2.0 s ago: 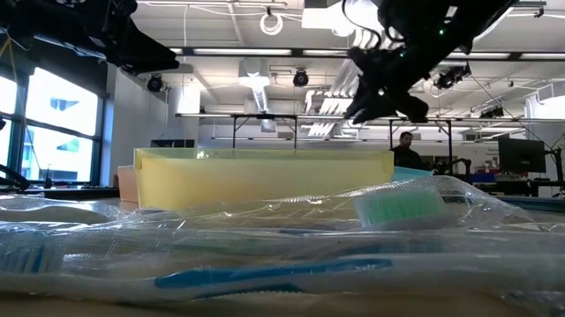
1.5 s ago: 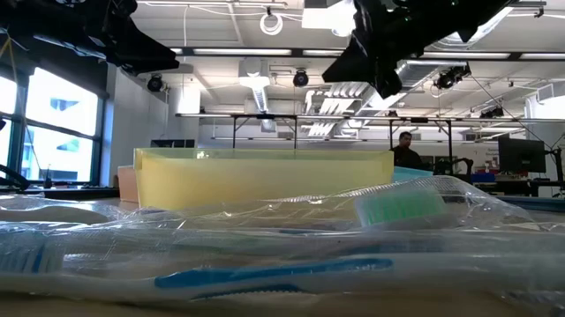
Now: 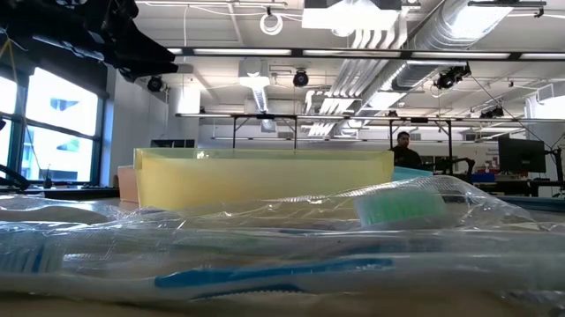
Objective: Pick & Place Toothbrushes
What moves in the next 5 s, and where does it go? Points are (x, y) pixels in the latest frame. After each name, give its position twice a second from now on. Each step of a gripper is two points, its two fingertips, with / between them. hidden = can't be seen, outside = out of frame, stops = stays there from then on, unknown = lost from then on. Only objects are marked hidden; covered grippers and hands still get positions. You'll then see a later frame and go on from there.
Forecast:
wrapped purple toothbrush: hidden hidden hidden hidden hidden hidden hidden hidden hidden (454, 211) (412, 152)
wrapped blue and white toothbrush: (269, 273) (269, 273) (269, 273) (269, 273) (269, 273) (269, 273) (270, 273) (266, 289) stops
wrapped white toothbrush with green bristles: (265, 229) (265, 229) (265, 229) (265, 229) (265, 229) (265, 229) (265, 229) (267, 227) (267, 252) (267, 260) (267, 260)
robot's left gripper: (177, 67)/(175, 57) (176, 70)/(174, 60) (173, 78)/(171, 68) (169, 86)/(166, 77) (169, 86)/(166, 77) (168, 88)/(165, 79) stops
robot's right gripper: outside outside (349, 54)/(349, 54) (388, 136)/(389, 137) (384, 147)/(386, 148) (368, 166)/(399, 174) (372, 215)/(400, 217) (393, 243)/(421, 243) (420, 243)/(423, 243) (406, 208)/(406, 208) (339, 120)/(339, 120)

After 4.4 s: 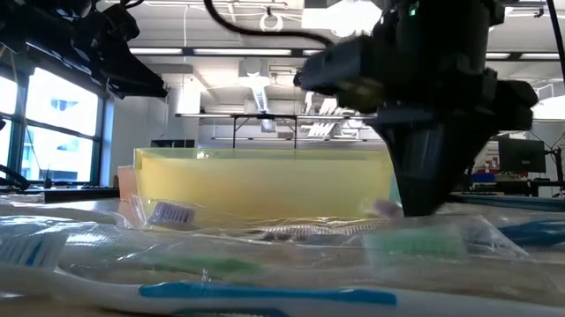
wrapped purple toothbrush: (459, 220) (433, 173) (328, 69) (278, 63) (237, 56) (237, 65) (237, 64) stops
robot's left gripper: (166, 92)/(163, 83) (166, 92)/(163, 83) (166, 92)/(163, 83) (174, 66)/(167, 51) (177, 56)/(169, 40) (212, 71)/(209, 57) (231, 72)/(227, 55) (233, 62)/(228, 44) (233, 62)/(228, 44) (232, 58)/(229, 49) (231, 56)/(230, 52)
robot's right gripper: (418, 225)/(418, 225) (356, 144)/(356, 144) (294, 35)/(294, 35) (261, 29)/(261, 30) (228, 22)/(228, 22) (225, 33)/(226, 33) (224, 30)/(224, 31) stops

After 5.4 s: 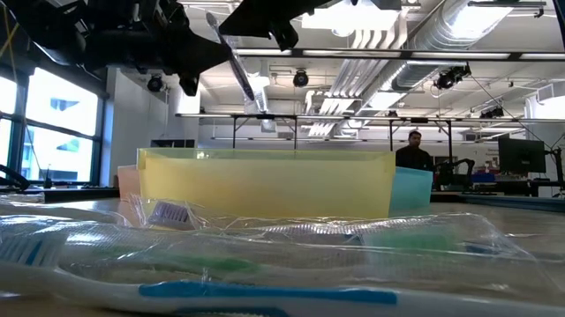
wrapped purple toothbrush: (234, 62) (234, 62) (235, 63) (218, 81) (200, 99) (188, 120) (188, 145) (189, 159) (188, 166) hidden hidden
robot's left gripper: (231, 54)/(230, 53) (231, 54)/(230, 53) (231, 55)/(231, 54) (231, 57)/(231, 56) (206, 84)/(206, 83) (187, 119)/(188, 119) (186, 147)/(187, 146) (187, 156)/(188, 155) (184, 159)/(189, 155) (182, 159)/(190, 154) (186, 155)/(194, 150)
robot's right gripper: (223, 28)/(223, 28) (223, 28)/(223, 28) (219, 21)/(226, 33) (251, 6)/(257, 20) (261, 24)/(266, 35) stops

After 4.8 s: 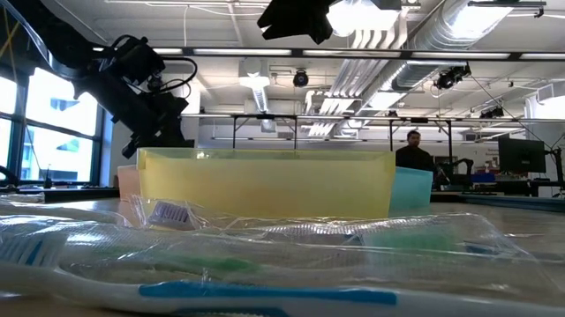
robot's left gripper: (183, 158)/(191, 154) (189, 152)/(193, 150) (191, 151)/(191, 151) (199, 144)/(199, 144) (199, 120)/(199, 120) (189, 102)/(189, 102) (193, 93)/(193, 93) (192, 77)/(192, 77) (182, 45)/(182, 45) (168, 12)/(168, 12) (93, 26)/(92, 26)
robot's right gripper: (261, 24)/(266, 35) (261, 24)/(266, 35) (263, 29)/(267, 37) (267, 36)/(268, 36) (266, 31)/(266, 31) (286, 16)/(286, 16) (327, 19)/(327, 19) (340, 43)/(340, 44) (342, 48)/(342, 48) (343, 46)/(343, 46) (345, 36)/(345, 37)

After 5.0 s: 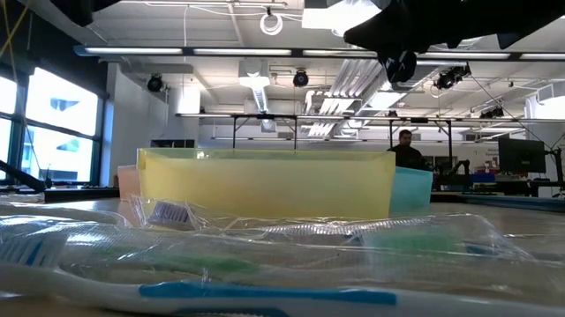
wrapped green toothbrush: (44, 212) (44, 212) (44, 212) (44, 212) (45, 212) (48, 211) (49, 210) (59, 193) (94, 102) (159, 18) (238, 4)
robot's left gripper: (93, 26)/(92, 26) (55, 34)/(55, 34) (65, 75)/(40, 54) (24, 166)/outside outside outside outside (2, 198)/outside (102, 98)/(101, 96) outside outside

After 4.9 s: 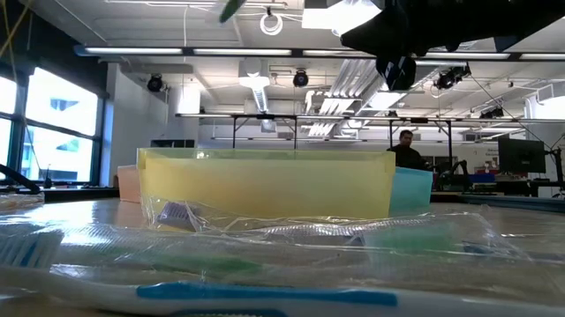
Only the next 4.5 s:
wrapped green toothbrush: (235, 4) (262, 8) (289, 13) (307, 17) (313, 19) (314, 18) (314, 18) (314, 16) (315, 19) (317, 35)
robot's left gripper: outside outside outside outside outside outside outside (328, 3)/outside (328, 5)/outside (313, 1)/outside
robot's right gripper: (343, 38)/(343, 39) outside/(322, 3) outside/(318, 13) outside/(318, 11) outside/(316, 3) outside outside outside outside/(317, 1) (313, 24)/(313, 26)

